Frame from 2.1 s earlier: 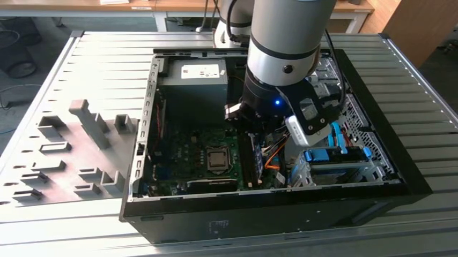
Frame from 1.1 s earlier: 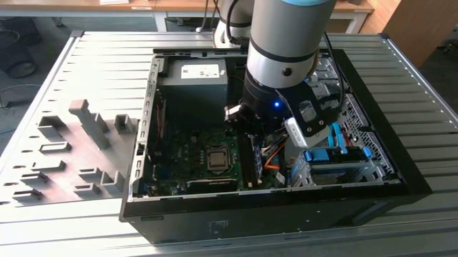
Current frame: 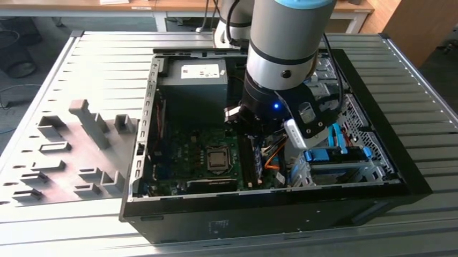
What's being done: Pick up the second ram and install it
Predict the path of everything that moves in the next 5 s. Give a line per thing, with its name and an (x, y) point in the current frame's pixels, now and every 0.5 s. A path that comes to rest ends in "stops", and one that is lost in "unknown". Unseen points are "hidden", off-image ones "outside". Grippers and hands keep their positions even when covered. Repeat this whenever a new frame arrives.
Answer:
blue RAM stick: (255, 143) (255, 143) (255, 144) (255, 145) (254, 145) (254, 146) (254, 147) (253, 149) (253, 150) (253, 151) (250, 153)

